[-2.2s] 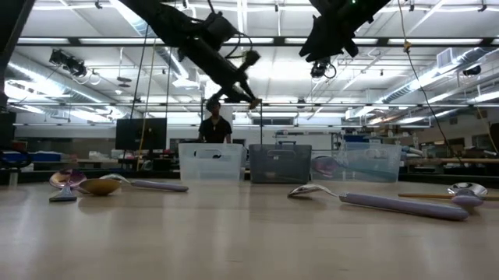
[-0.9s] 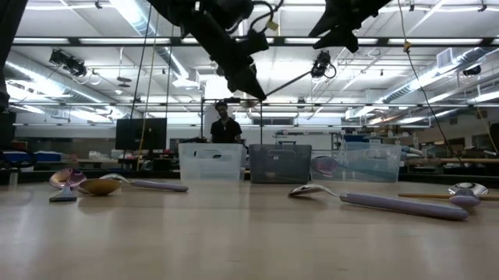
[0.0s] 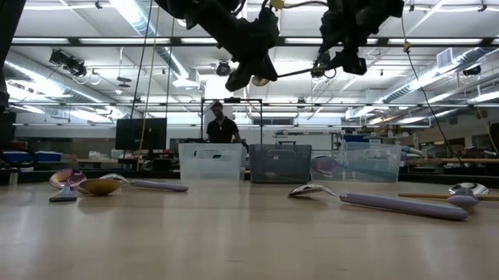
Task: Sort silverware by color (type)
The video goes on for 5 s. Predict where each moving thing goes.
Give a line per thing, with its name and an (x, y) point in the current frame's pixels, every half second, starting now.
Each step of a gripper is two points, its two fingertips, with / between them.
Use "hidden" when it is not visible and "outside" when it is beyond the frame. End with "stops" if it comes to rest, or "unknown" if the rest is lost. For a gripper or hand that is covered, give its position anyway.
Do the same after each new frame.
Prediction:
small gold spoon with thin handle: (288, 74) (292, 63) (292, 67) (295, 74) (295, 72) (290, 47) (288, 39) (288, 38) (288, 37) (286, 41) (283, 65)
robot's left gripper: (276, 77)/(276, 78) (282, 64)/(282, 65) (283, 66)/(282, 67) (286, 56)/(288, 61) (280, 70)/(288, 63) (283, 54)/(288, 43) (281, 47)/(288, 29) (282, 41)/(288, 29) (285, 35)/(286, 34) (286, 41)/(287, 39) (283, 64)/(284, 62)
robot's right gripper: (320, 52)/(325, 68) (308, 61)/(313, 77) (307, 69)/(307, 71) (305, 79)/(305, 79) (306, 83)/(307, 83) (299, 61)/(299, 62) (293, 52)/(293, 53) (291, 51)/(292, 51) (291, 51)/(292, 51) (293, 49)/(295, 57) (303, 61)/(310, 73)

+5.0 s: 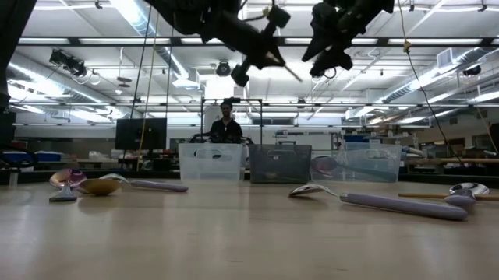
small gold spoon with thin handle: (283, 65) (274, 91) (278, 96) (273, 124) (266, 144) (266, 160) (274, 176) stops
robot's left gripper: (283, 64)/(284, 62) (274, 99)/(275, 98) (278, 97)/(279, 96) (277, 129)/(278, 128) (267, 148)/(269, 147) (266, 157)/(269, 156) (267, 154)/(276, 152) (258, 136)/(268, 136) (279, 120)/(292, 116) (287, 100)/(308, 92) (182, 95)/(202, 95)
robot's right gripper: (303, 61)/(310, 73) (307, 64)/(314, 76) (311, 64)/(317, 77) (321, 55)/(327, 67) (323, 52)/(328, 65) (322, 51)/(328, 63) (323, 52)/(328, 64) (325, 54)/(330, 65) (338, 57)/(343, 67) (341, 57)/(346, 68) (343, 30)/(346, 45)

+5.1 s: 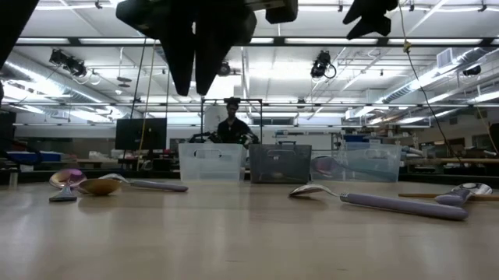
robot's left gripper: (179, 95)/(197, 95) (159, 94)/(163, 94) (122, 103)/(124, 103) (154, 112)/(156, 111) (172, 97)/(179, 93) (134, 70)/(134, 63) (119, 48)/(118, 38) (157, 25)/(158, 13) stops
robot's right gripper: (344, 24)/(347, 40) (345, 13)/(349, 29) (336, 7)/(339, 23) (326, 21)/(329, 39) (354, 47)/(355, 65) (423, 66)/(419, 84) outside/(493, 132) (489, 174)/(495, 179) (485, 186)/(494, 195) (474, 188)/(485, 199) (447, 191)/(452, 195)

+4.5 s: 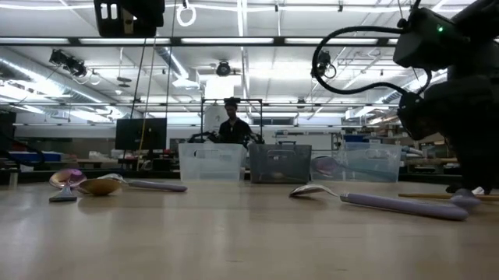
lavender-handled spoon: (468, 196) (455, 196) (470, 198) (409, 176) (331, 89) (313, 58) (308, 52) (307, 53) (304, 56) (300, 59) (274, 80)
lavender-handled spoon: (379, 202) (379, 202) (379, 202) (369, 204) stops
robot's left gripper: (157, 25)/(158, 12) (157, 25)/(158, 12) (166, 28)/(168, 17) (253, 57)/(263, 46) (280, 59)/(299, 33) (302, 62)/(319, 35) (307, 57)/(314, 47) (308, 57)/(312, 51) (305, 66)/(308, 61) (304, 65)/(307, 61) (285, 88)/(288, 84)
robot's right gripper: (474, 188)/(485, 199) (447, 191)/(452, 195) (442, 187)/(442, 187) (393, 161)/(393, 161) (347, 94)/(347, 94) (334, 70)/(334, 70) (331, 62)/(331, 63) (329, 53)/(330, 61) (327, 45)/(330, 64) stops

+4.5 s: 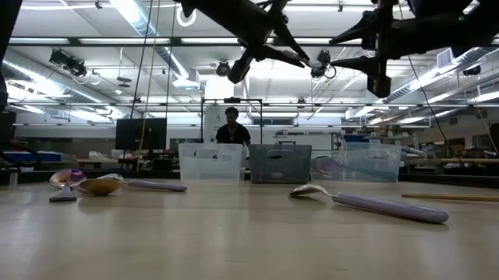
lavender-handled spoon: (300, 59) (274, 80) (247, 101) (225, 124) (220, 147) (216, 159) (215, 168) (214, 177) stops
robot's left gripper: (304, 65)/(307, 61) (285, 88)/(288, 84) (238, 122)/(241, 120) (223, 129)/(227, 128) (216, 159)/(219, 159) (211, 173)/(215, 173) (210, 173)/(216, 173) (200, 141)/(210, 141) (189, 112)/(201, 110) (176, 115)/(201, 111) (167, 148)/(199, 146)
robot's right gripper: (329, 46)/(330, 65) (331, 44)/(331, 64) (336, 65)/(337, 87) (334, 67)/(337, 90) (334, 69)/(337, 91) (335, 71)/(339, 93) (335, 71)/(339, 93) (336, 69)/(339, 92) (339, 64)/(341, 88) (343, 58)/(343, 84) (343, 54)/(342, 80)

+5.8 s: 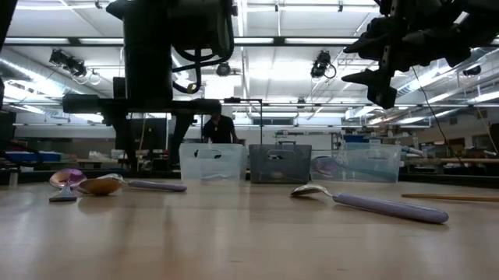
lavender-handled spoon: (144, 184) (144, 184) (143, 184) (134, 185) (134, 185) (152, 183) (159, 185) (166, 187) (169, 187) (172, 187) (196, 152)
large gold spoon: (97, 187) (97, 187) (97, 187) (92, 187) (85, 187) stops
robot's left gripper: (136, 174)/(169, 171) (144, 173)/(174, 170) (123, 193)/(155, 192) (126, 194)/(139, 195) (130, 190)/(136, 190) (169, 171)/(169, 171) (175, 171)/(194, 170) (187, 182)/(204, 182) (181, 196)/(191, 197) (189, 191)/(190, 191) (204, 154)/(204, 154)
robot's right gripper: (343, 53)/(342, 79) (344, 52)/(342, 78) (344, 49)/(341, 75) (341, 48)/(338, 73) stops

